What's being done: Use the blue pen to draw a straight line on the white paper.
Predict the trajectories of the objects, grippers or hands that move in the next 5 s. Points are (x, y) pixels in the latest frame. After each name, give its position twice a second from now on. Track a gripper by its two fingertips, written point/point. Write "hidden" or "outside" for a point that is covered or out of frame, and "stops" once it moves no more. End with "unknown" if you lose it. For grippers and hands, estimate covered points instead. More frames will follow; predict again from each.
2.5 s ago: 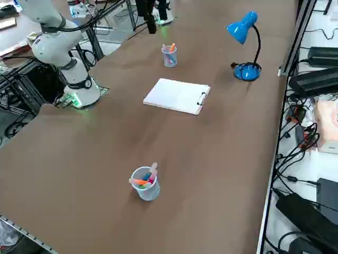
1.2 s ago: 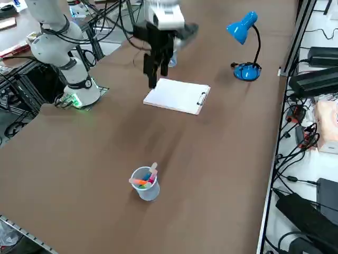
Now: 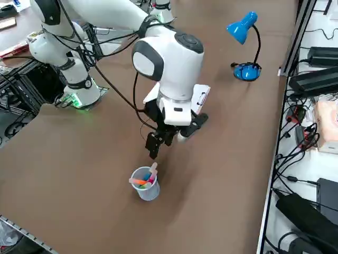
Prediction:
blue pen: (147, 175) (147, 175) (147, 175) (147, 175) (147, 175) (147, 175) (147, 176) (147, 176) (146, 175) (148, 167) (154, 136)
gripper: (153, 157)/(168, 145) (152, 167)/(166, 156) (148, 172)/(162, 162) (145, 175)/(159, 166) (145, 176)/(156, 168) (145, 176)/(155, 169) (145, 176)/(155, 169) (144, 177)/(153, 171) (145, 176)/(152, 172) (149, 174)/(153, 171) (148, 162)/(152, 159)

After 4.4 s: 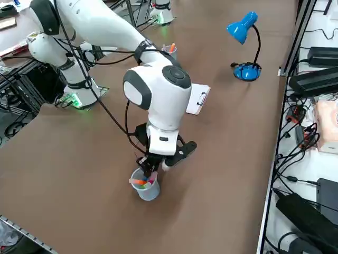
blue pen: (146, 175) (152, 144) (159, 113) (164, 93) (170, 84) (175, 75) (175, 82) (176, 89) (176, 89) (177, 86) (179, 82)
gripper: (148, 175)/(152, 172) (149, 168)/(153, 165) (155, 124)/(160, 121) (171, 69)/(174, 67) (177, 61)/(179, 59) (176, 68)/(178, 66) (177, 77)/(178, 75) (177, 84)/(178, 82) (178, 83)/(179, 81) (178, 79)/(180, 77) (180, 76)/(182, 75)

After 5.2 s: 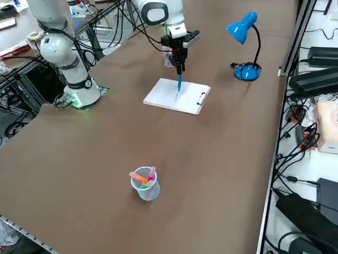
blue pen: (180, 80) (180, 71) (180, 62) (177, 58) (169, 69) (161, 80) (152, 109) (144, 137) (137, 160) (137, 169) (137, 177)
gripper: (181, 74)/(183, 72) (182, 71)/(184, 69) (181, 65)/(183, 63) (181, 45)/(183, 44) (174, 53)/(177, 52) (162, 73)/(164, 71) (145, 109)/(148, 106) (136, 142)/(138, 138) (140, 153)/(142, 148) (139, 162)/(141, 157) (137, 169)/(139, 164)

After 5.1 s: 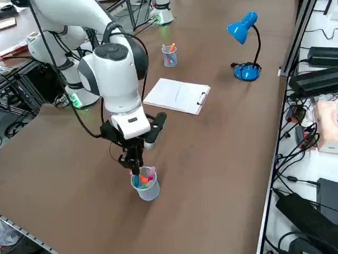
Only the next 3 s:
blue pen: (137, 179) (138, 180) (140, 181) (142, 181) (145, 182) stops
gripper: (137, 171)/(139, 167) (137, 174)/(140, 170) (137, 177)/(143, 164) (137, 159)/(147, 138) (159, 101)/(167, 82) (160, 48)/(169, 33) (157, 34)/(165, 20)

